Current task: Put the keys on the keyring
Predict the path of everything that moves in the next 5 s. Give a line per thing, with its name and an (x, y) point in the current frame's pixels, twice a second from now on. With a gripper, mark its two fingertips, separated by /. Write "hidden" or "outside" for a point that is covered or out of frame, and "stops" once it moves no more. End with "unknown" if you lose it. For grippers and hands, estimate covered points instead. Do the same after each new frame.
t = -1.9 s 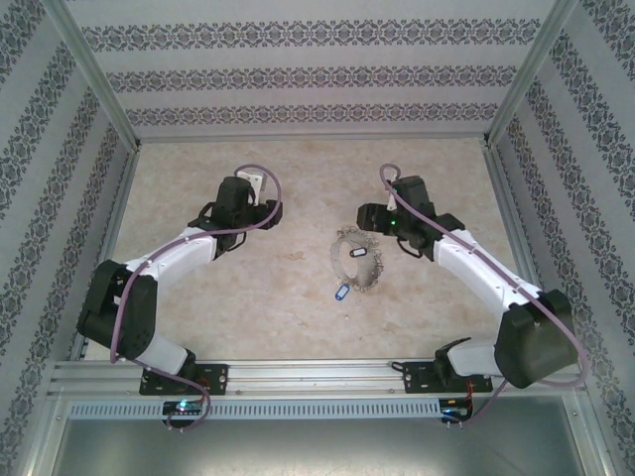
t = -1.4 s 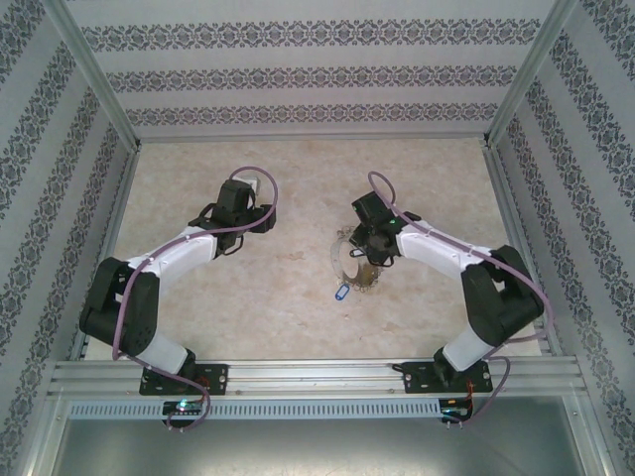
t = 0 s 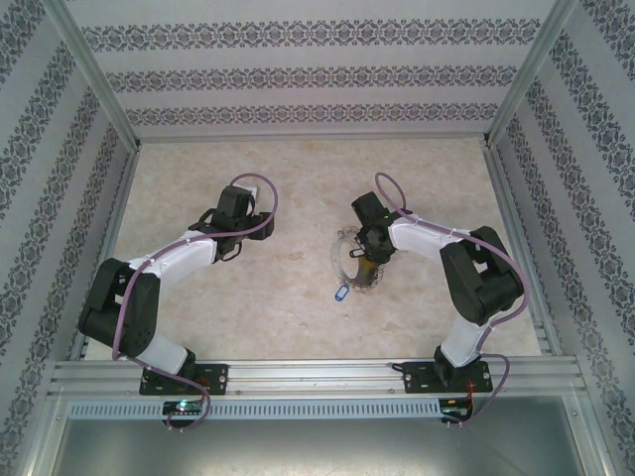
robot's right gripper: (368, 248)/(371, 253) (367, 245)/(372, 253) (369, 248)/(370, 249) (374, 243)/(374, 243) (379, 239)/(380, 242) (356, 239)/(365, 254) (347, 242)/(366, 241) (354, 251)/(369, 246) (358, 249)/(370, 244) (363, 245)/(373, 241) (372, 245)/(380, 242)

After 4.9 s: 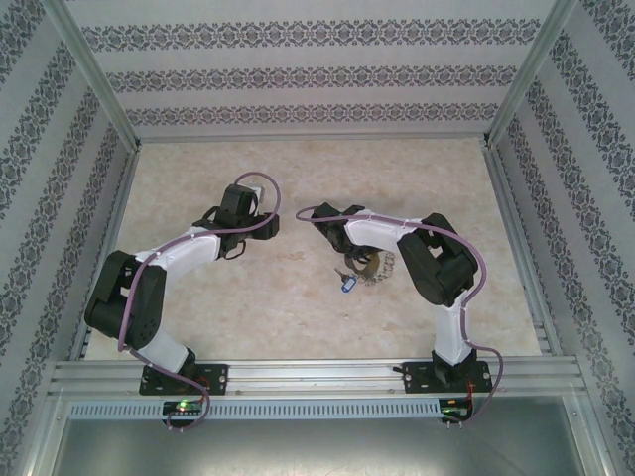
metal keyring plate with small rings: (368, 255) (371, 254) (376, 253) (373, 234) (334, 194) (316, 205) (306, 221) (297, 237) (293, 246) (296, 245) (299, 244)
key with blue tag: (346, 281) (347, 281) (355, 278) (364, 269) (315, 232) (345, 238) (316, 251) (286, 264) (270, 271) (271, 268) (273, 265)
key with black tag: (364, 258) (371, 260) (377, 257) (381, 241) hidden hidden hidden hidden (320, 230) (324, 232) (329, 233)
robot's left gripper: (254, 221)/(274, 222) (255, 221)/(274, 222) (255, 221)/(275, 222) (256, 217)/(275, 218) (252, 214)/(273, 214) (213, 215)/(248, 211) (186, 221)/(223, 212) (184, 222)/(221, 213) (197, 226)/(233, 219) (196, 216)/(233, 216) (201, 221)/(236, 229)
robot's right gripper: (370, 246)/(378, 243) (382, 245)/(390, 242) (388, 240)/(388, 240) (378, 205)/(378, 205) (353, 175)/(353, 175) (308, 196)/(308, 196) (272, 212)/(272, 212) (296, 225)/(296, 225) (332, 233)/(342, 236) (364, 200)/(396, 204) (406, 223)/(442, 221)

